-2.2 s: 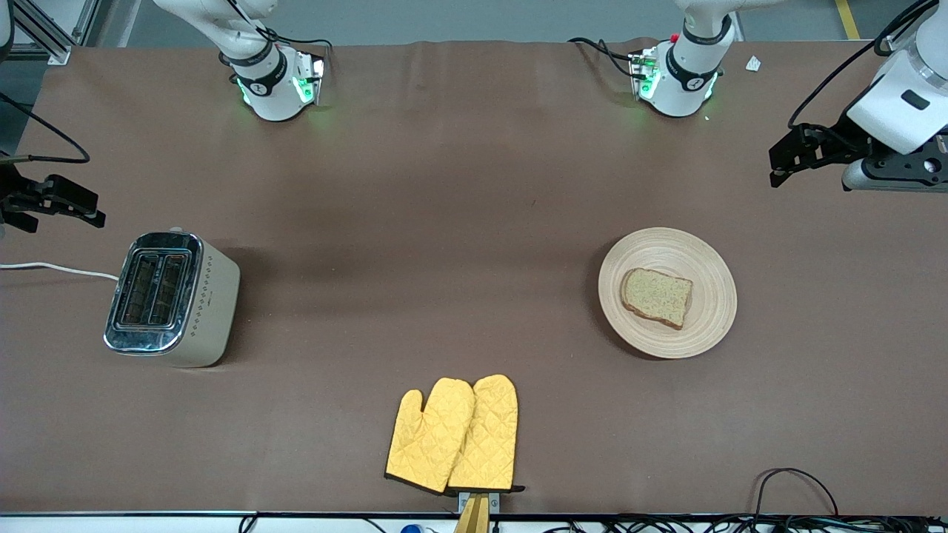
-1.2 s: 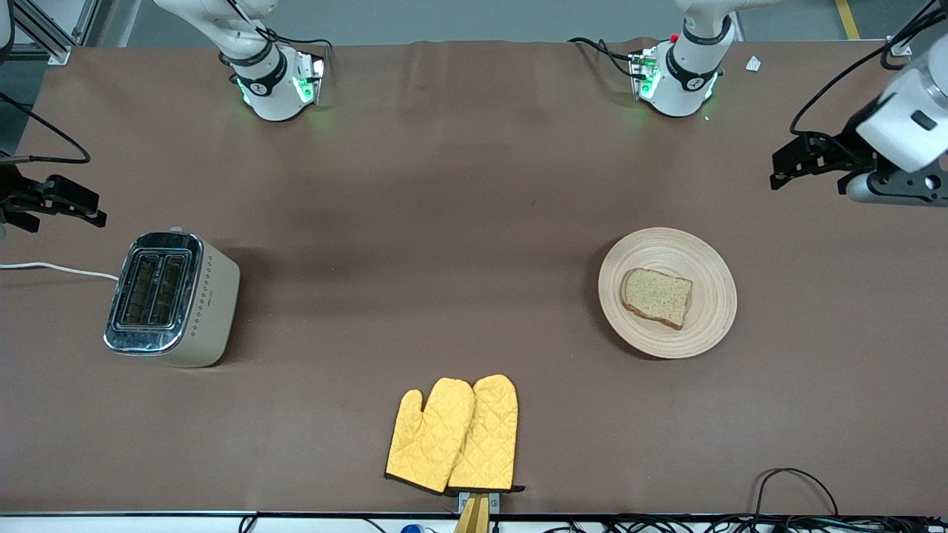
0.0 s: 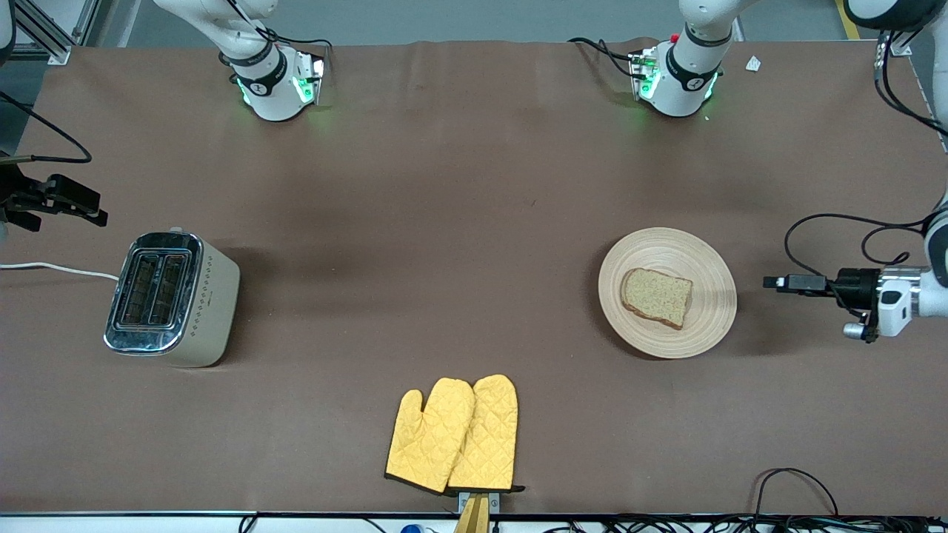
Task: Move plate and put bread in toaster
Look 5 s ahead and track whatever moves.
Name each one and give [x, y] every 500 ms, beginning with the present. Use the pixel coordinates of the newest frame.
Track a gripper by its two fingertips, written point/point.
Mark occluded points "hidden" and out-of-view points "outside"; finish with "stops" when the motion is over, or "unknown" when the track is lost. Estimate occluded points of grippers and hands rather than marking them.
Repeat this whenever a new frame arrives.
round wooden plate: [668, 293] [668, 293] [664, 292] [661, 292] [550, 297] [412, 303] [365, 290] [366, 295] stops
slice of bread: [656, 298] [656, 298] [653, 297] [649, 296] [541, 302] [406, 309] [359, 296] [361, 301] stops
robot's left gripper: [765, 282]/[777, 287] [735, 295]/[743, 300] [716, 297]/[719, 302] [713, 300]/[713, 301] [620, 307]/[620, 308] [469, 301]/[471, 302] [411, 278]/[413, 279] [414, 292]/[423, 294] [489, 324]/[510, 328] [627, 321]/[651, 333] [711, 288]/[760, 309]
robot's right gripper: [42, 226]/[104, 221] [42, 226]/[104, 221] [42, 226]/[104, 221] [42, 226]/[103, 221] [42, 226]/[103, 221] [41, 226]/[103, 221] [42, 226]/[104, 221] [90, 233]/[143, 234] [248, 265]/[292, 271] [300, 279]/[338, 286] [314, 284]/[349, 294]

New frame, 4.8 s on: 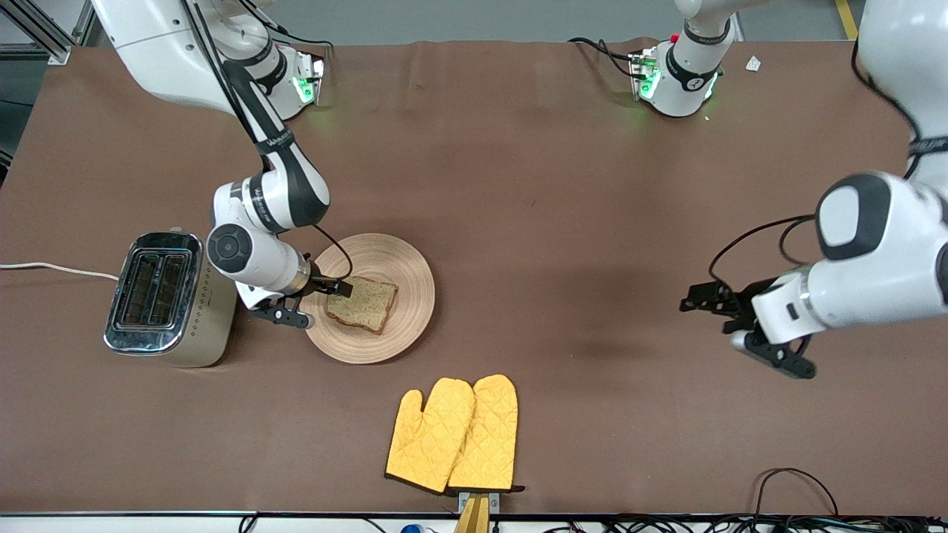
slice of bread: [361, 303] [361, 303] [361, 303] [361, 303] [358, 303] [331, 298] [262, 284] hidden hidden [132, 266] [142, 273]
robot's left gripper: [685, 306]/[725, 327] [746, 230]/[804, 240] [751, 196]/[816, 199] [751, 192]/[817, 194] [782, 187]/[847, 188] [779, 181]/[843, 182] [802, 181]/[861, 180] [792, 183]/[858, 184] stops
robot's right gripper: [309, 284]/[345, 292] [319, 285]/[352, 294] [327, 287]/[353, 295] [333, 290]/[350, 295] [340, 292]/[346, 294] [303, 281]/[309, 282] [248, 259]/[252, 260] [149, 250]/[154, 251] [95, 255]/[100, 256] [108, 257]/[113, 258] [123, 266]/[127, 267]

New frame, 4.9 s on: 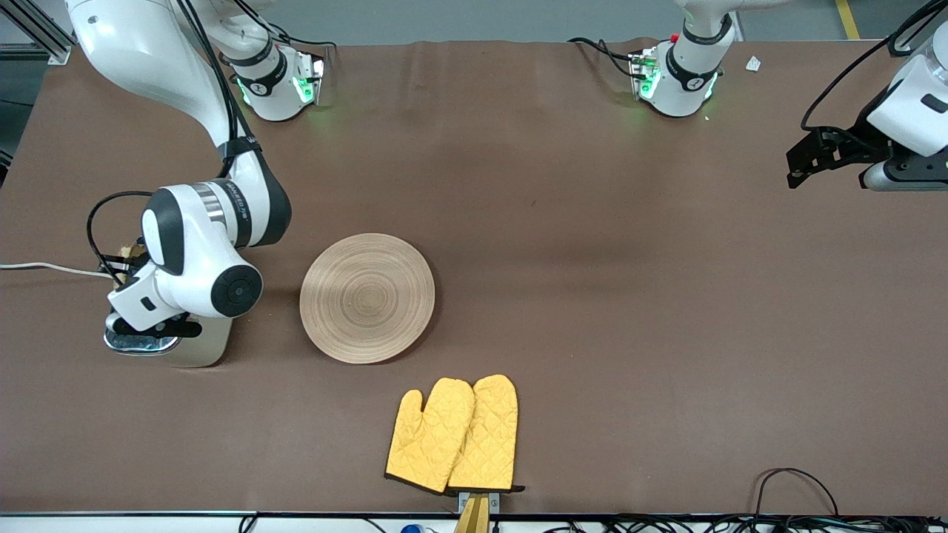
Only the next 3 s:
slice of bread: [141, 271] [146, 280] hidden hidden hidden [157, 295] [157, 295]
robot's right gripper: [120, 262]/[125, 263] [121, 279]/[126, 280] [114, 283]/[119, 283] [103, 279]/[128, 283] [103, 276]/[163, 288] [59, 234]/[119, 255] [33, 216]/[94, 224]

